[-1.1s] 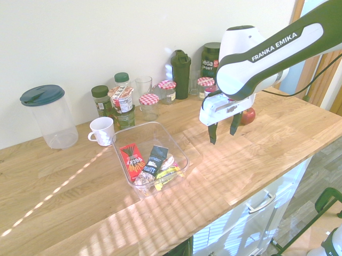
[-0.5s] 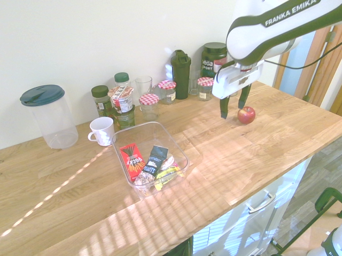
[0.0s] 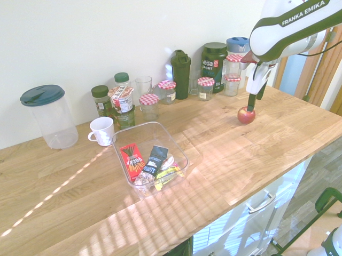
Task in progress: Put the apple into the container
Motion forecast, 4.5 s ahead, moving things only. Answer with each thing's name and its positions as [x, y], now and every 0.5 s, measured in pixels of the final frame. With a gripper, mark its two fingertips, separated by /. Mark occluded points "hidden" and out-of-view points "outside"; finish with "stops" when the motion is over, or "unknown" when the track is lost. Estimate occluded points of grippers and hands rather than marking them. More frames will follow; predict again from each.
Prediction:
red apple: [246, 115] [246, 115] [246, 115] [246, 115] [244, 113] [209, 93] [162, 115] [154, 126] [152, 135] [150, 139]
robot gripper: [250, 111]/[259, 99] [247, 117]/[255, 105] [243, 122]/[251, 110] [240, 124]/[248, 112] [238, 121]/[245, 109] [202, 101]/[214, 89] [154, 125]/[168, 112] [146, 136]/[160, 123] [144, 145]/[158, 131] [142, 148]/[157, 134]

